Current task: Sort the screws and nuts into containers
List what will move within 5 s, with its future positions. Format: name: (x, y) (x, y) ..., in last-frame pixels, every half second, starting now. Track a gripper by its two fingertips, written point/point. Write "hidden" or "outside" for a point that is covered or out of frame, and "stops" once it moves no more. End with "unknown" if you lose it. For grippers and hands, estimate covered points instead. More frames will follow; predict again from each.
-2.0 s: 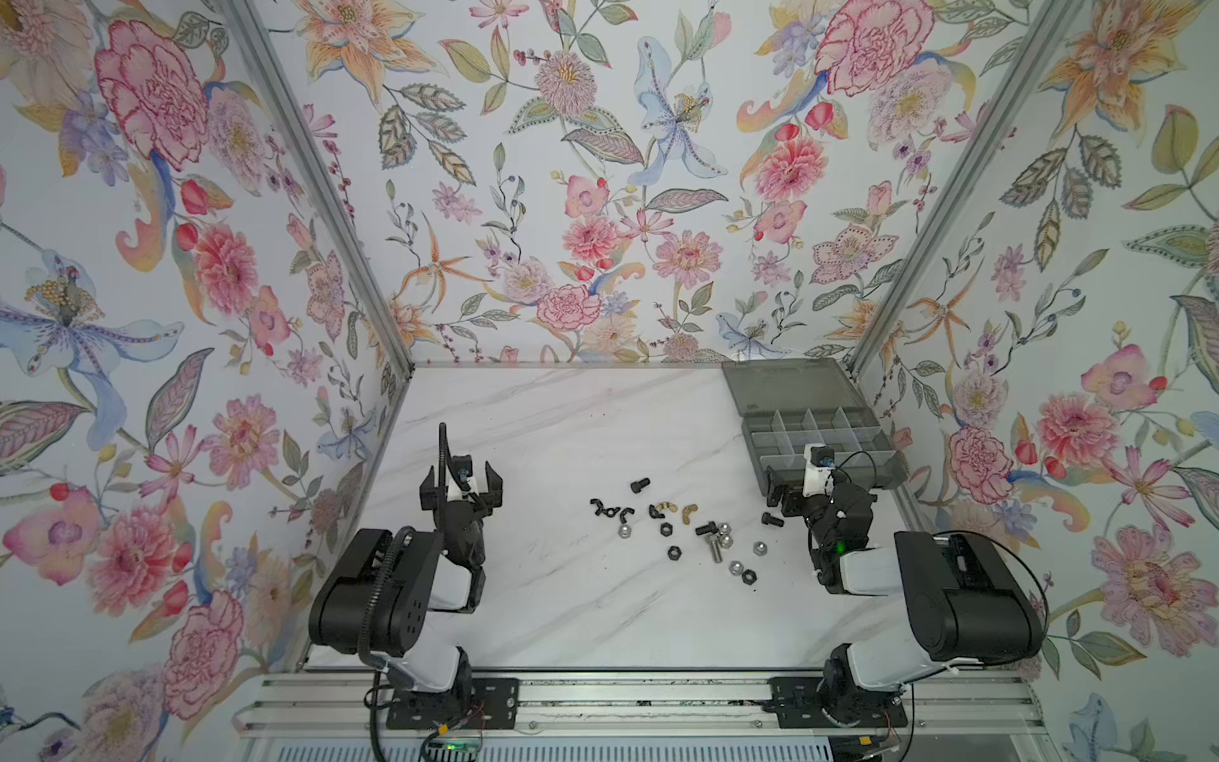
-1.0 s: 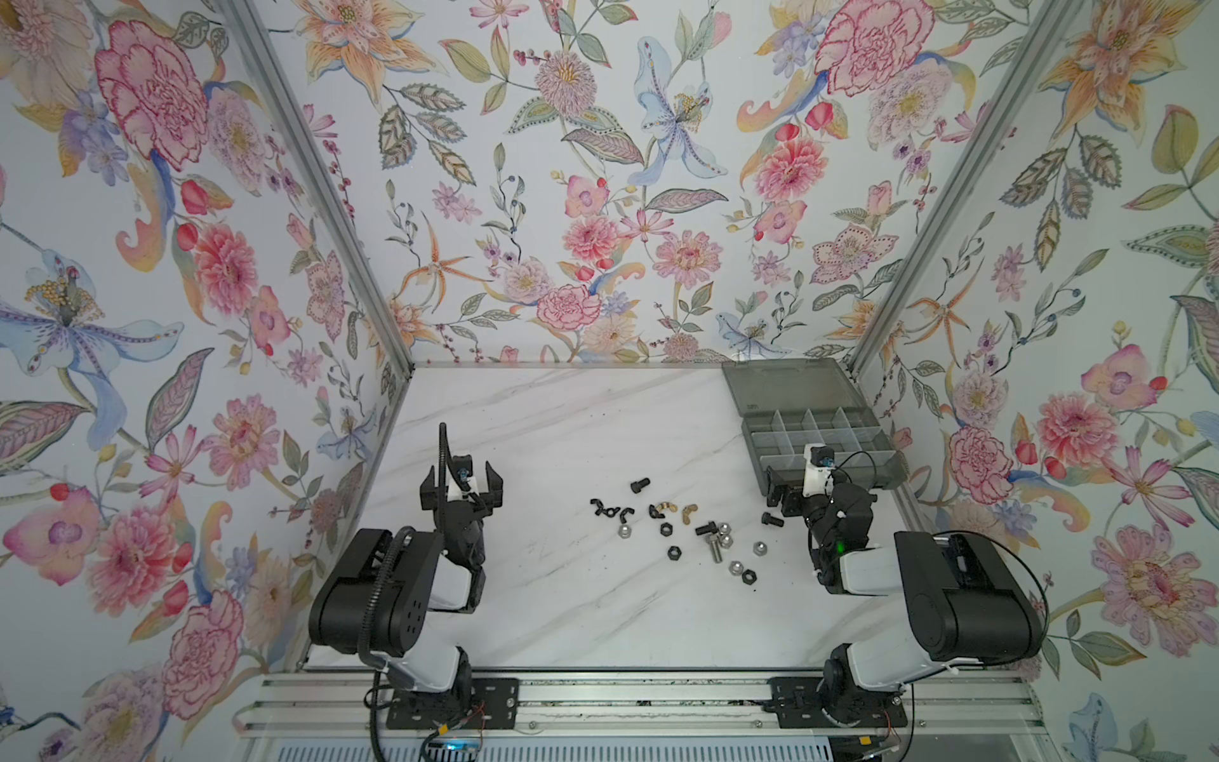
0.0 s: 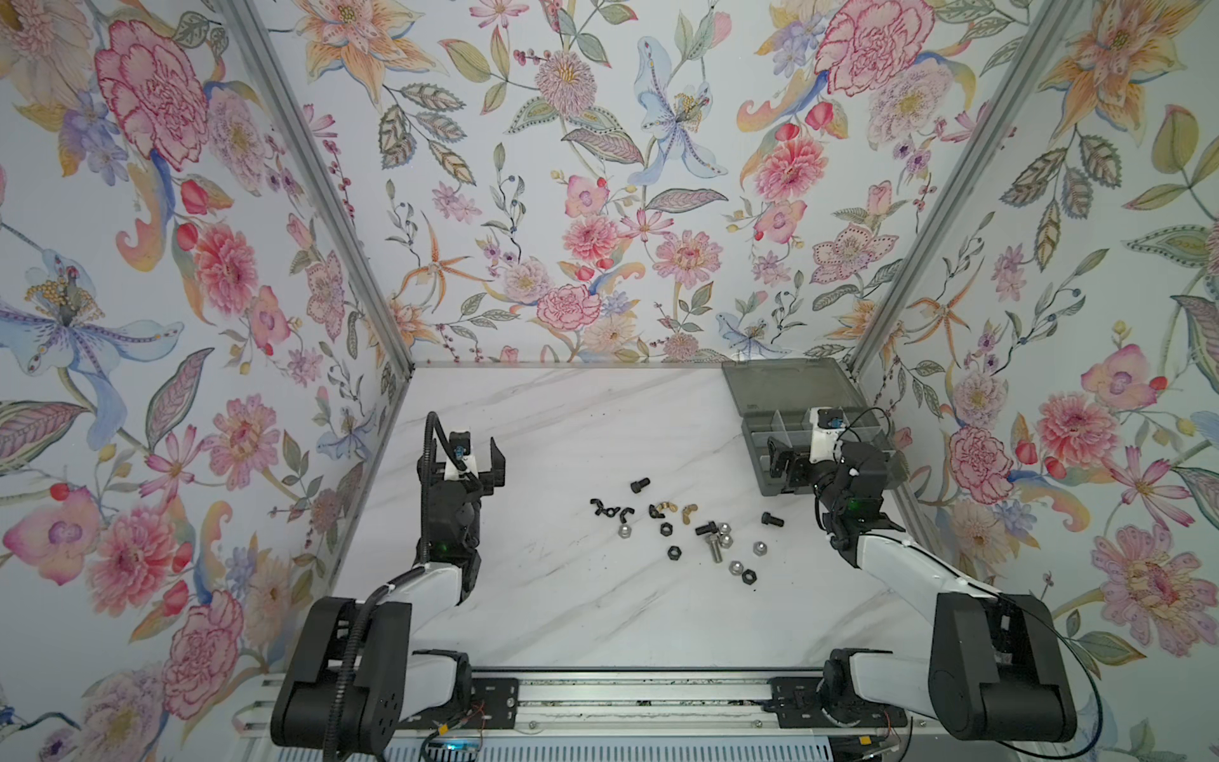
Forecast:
robot's left gripper: (438, 441)/(492, 440) (471, 438)/(520, 437) (504, 450)/(546, 448) (512, 455)/(551, 452) (518, 455)/(556, 451) stops
robot's right gripper: (770, 440)/(816, 437) (695, 464)/(730, 451) (637, 478)/(666, 459) (620, 484)/(650, 465) (653, 489)/(682, 469) (675, 502)/(696, 479) (673, 512)/(686, 490) (664, 510)/(675, 489) (662, 516)/(671, 497) stops

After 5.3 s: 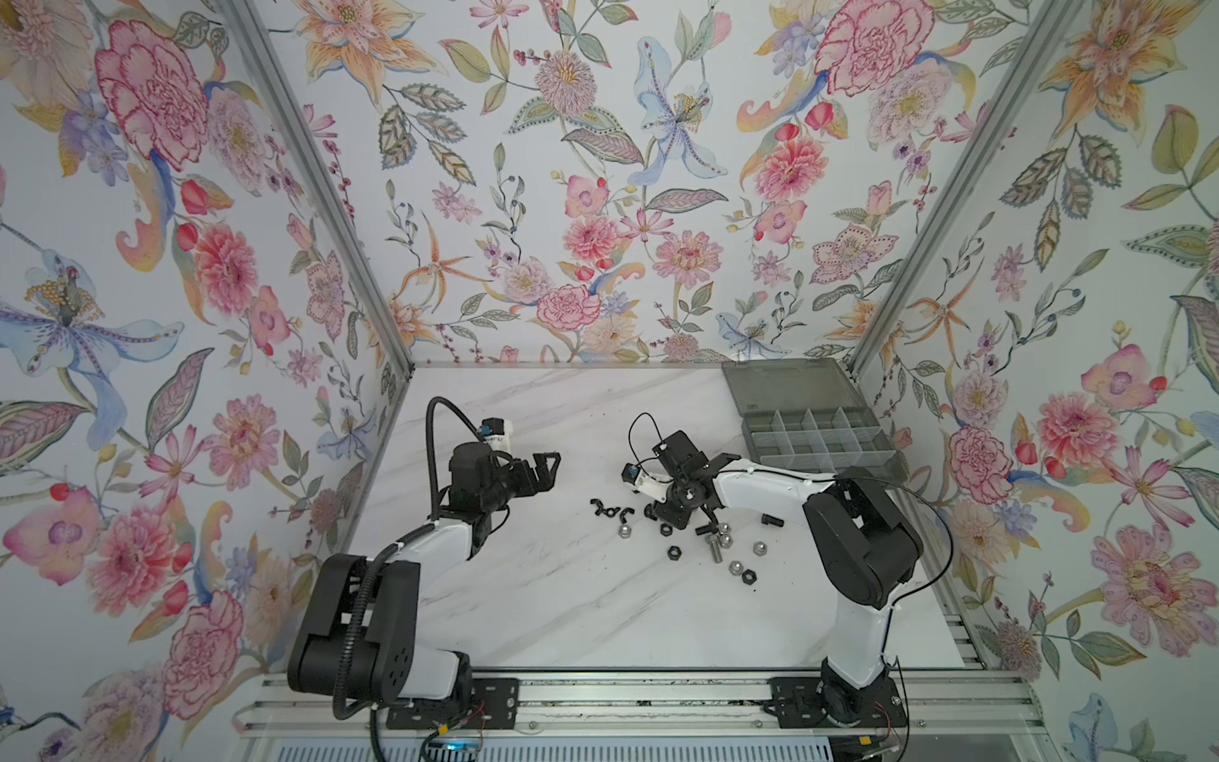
brass wing nut: hidden hidden (680, 471) hidden hidden hidden hidden hidden hidden hidden (766, 451)
robot's left gripper: (523, 462)/(560, 457) (523, 462)/(560, 457) (523, 462)/(560, 457) (529, 457)/(564, 453) (535, 455)/(567, 450) (548, 457)/(581, 453) stops
robot's right gripper: (658, 514)/(664, 501) (666, 507)/(668, 503) (677, 483)/(680, 480) (726, 430)/(729, 429) (765, 429)/(769, 428) (775, 441)/(779, 442) (771, 446)/(784, 446) (762, 437)/(784, 437) (718, 495)/(741, 500) (699, 498)/(722, 510) (686, 494)/(708, 509)

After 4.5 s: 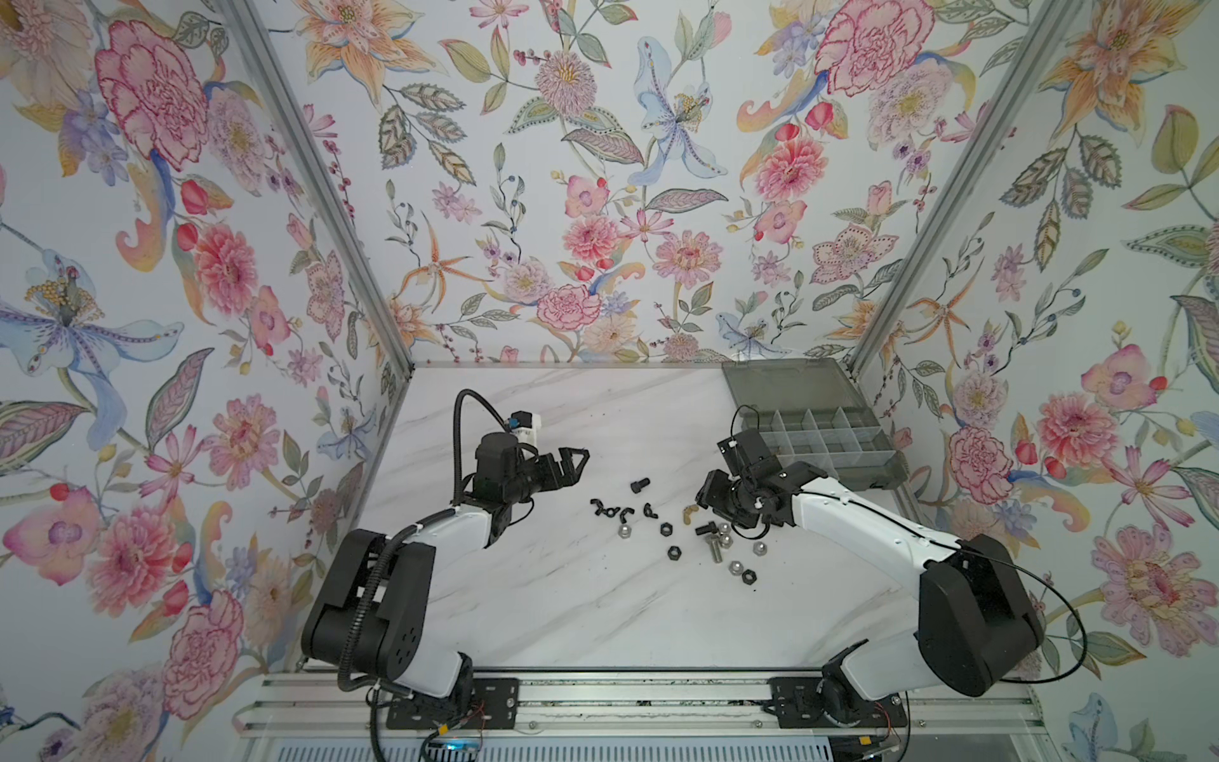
robot's right gripper: (698, 497)/(722, 510) (685, 494)/(707, 509) (675, 499)/(695, 513) (676, 503)/(692, 515) (681, 508)/(687, 512) (683, 504)/(686, 506) (725, 455)/(728, 456) (807, 424)/(811, 426) (796, 438)/(799, 440) (778, 437)/(781, 438) (777, 440)/(782, 441)

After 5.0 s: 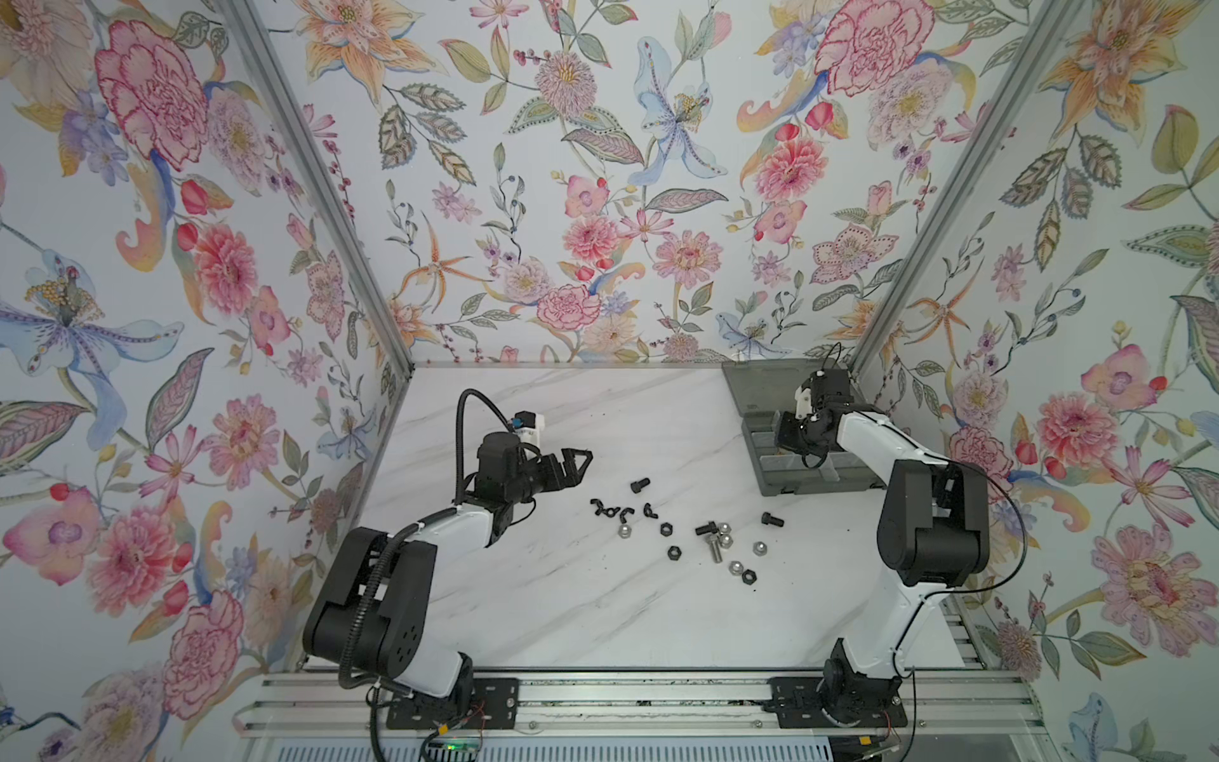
robot's left gripper: (559, 461)/(592, 456) (559, 461)/(592, 456) (558, 462)/(592, 456) (556, 461)/(590, 456) (544, 471)/(577, 463) (532, 477)/(565, 468) stops
robot's right gripper: (778, 440)/(782, 441) (774, 434)/(783, 438) (732, 423)/(744, 426) (666, 453)/(679, 450) (615, 485)/(626, 477) (591, 502)/(601, 496) stops

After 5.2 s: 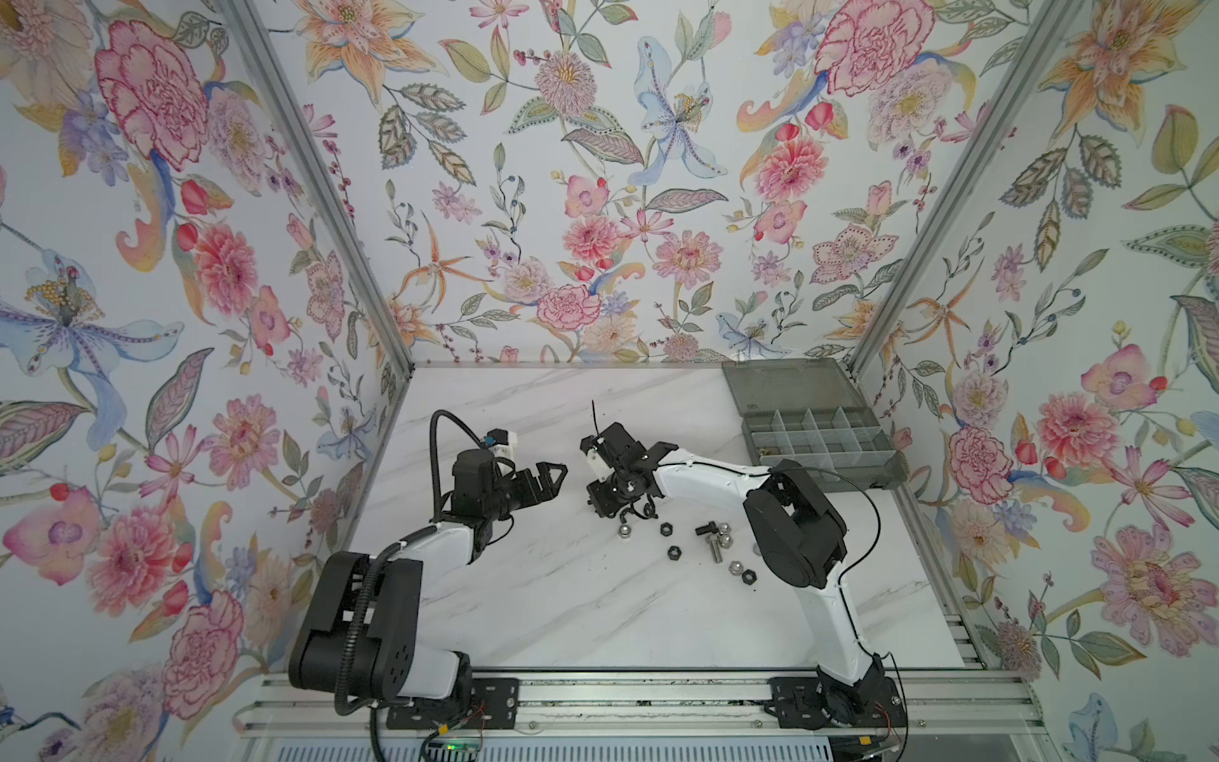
black wing nut: (592, 503) (609, 471) (727, 431) (792, 432) hidden hidden hidden (802, 450) stops
robot's right gripper: (595, 502)/(597, 501) (612, 472)/(613, 471) (743, 420)/(744, 420) (798, 435)/(799, 436) (805, 441)/(807, 441) (805, 443)/(807, 444) (803, 437)/(813, 441) (772, 435)/(785, 440) (684, 480)/(697, 484) (612, 501)/(624, 505) (596, 509)/(608, 514)

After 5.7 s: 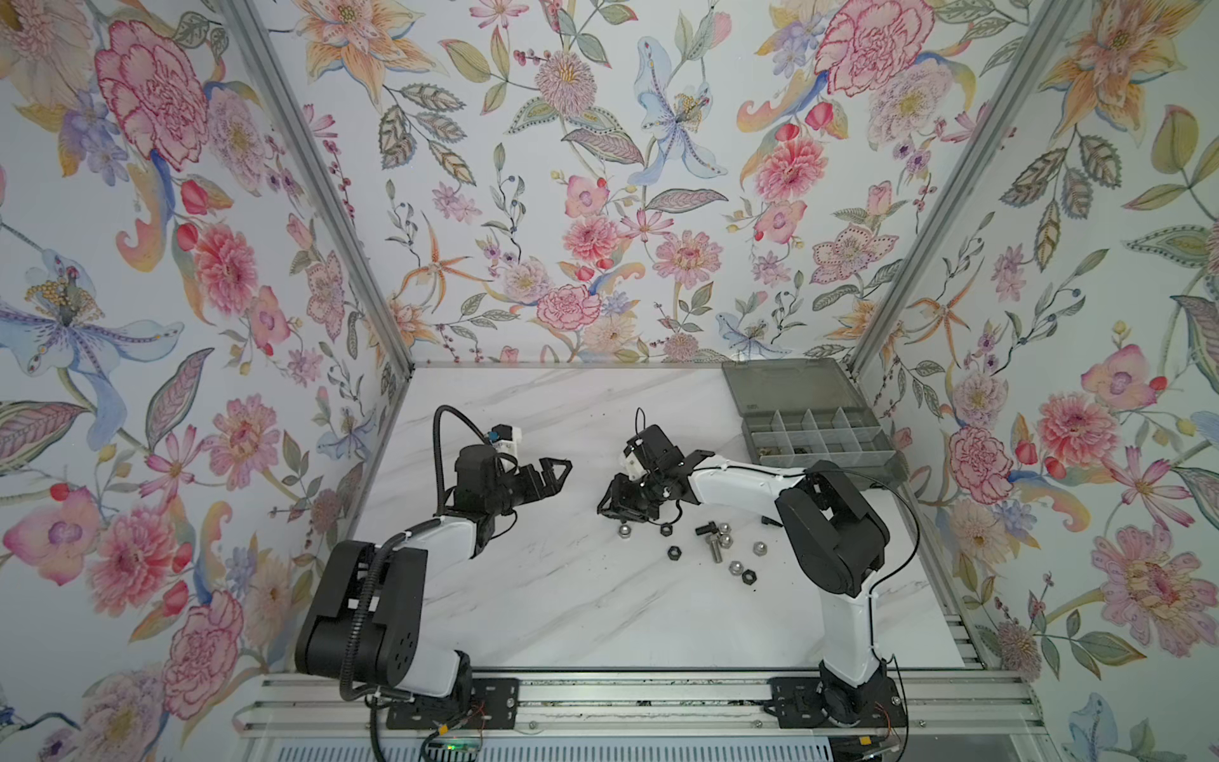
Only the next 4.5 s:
robot's right gripper: (598, 510)/(612, 515) (602, 513)/(617, 518) (601, 507)/(616, 512) (603, 504)/(614, 507) (604, 501)/(613, 503) (604, 505)/(614, 506) (605, 505)/(610, 505) (607, 505)/(609, 505) (608, 505)/(609, 505) (648, 457)/(650, 457)

